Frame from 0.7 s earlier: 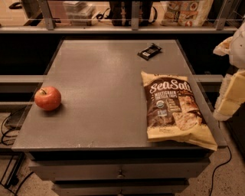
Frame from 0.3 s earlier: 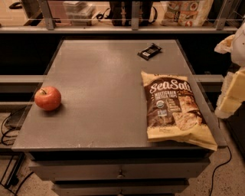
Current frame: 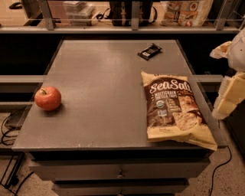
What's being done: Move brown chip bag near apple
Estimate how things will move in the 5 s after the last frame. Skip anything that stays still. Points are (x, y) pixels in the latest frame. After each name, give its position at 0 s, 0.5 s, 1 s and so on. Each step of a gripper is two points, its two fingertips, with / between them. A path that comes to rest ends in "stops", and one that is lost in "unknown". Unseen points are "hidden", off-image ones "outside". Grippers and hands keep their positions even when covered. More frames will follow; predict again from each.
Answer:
brown chip bag: (175, 109) (175, 109) (175, 109) (176, 108) (176, 107) (174, 103) (168, 95) (161, 88) (155, 80) (132, 81) (111, 83)
robot gripper: (217, 116)/(211, 55) (197, 122)/(192, 68) (183, 124)/(181, 77) (176, 122)/(176, 82) (174, 118)/(175, 85) (170, 113)/(172, 83) (163, 103)/(165, 74) (158, 95)/(160, 65) (152, 87)/(154, 57) (130, 89)/(131, 58) (109, 90)/(111, 60)

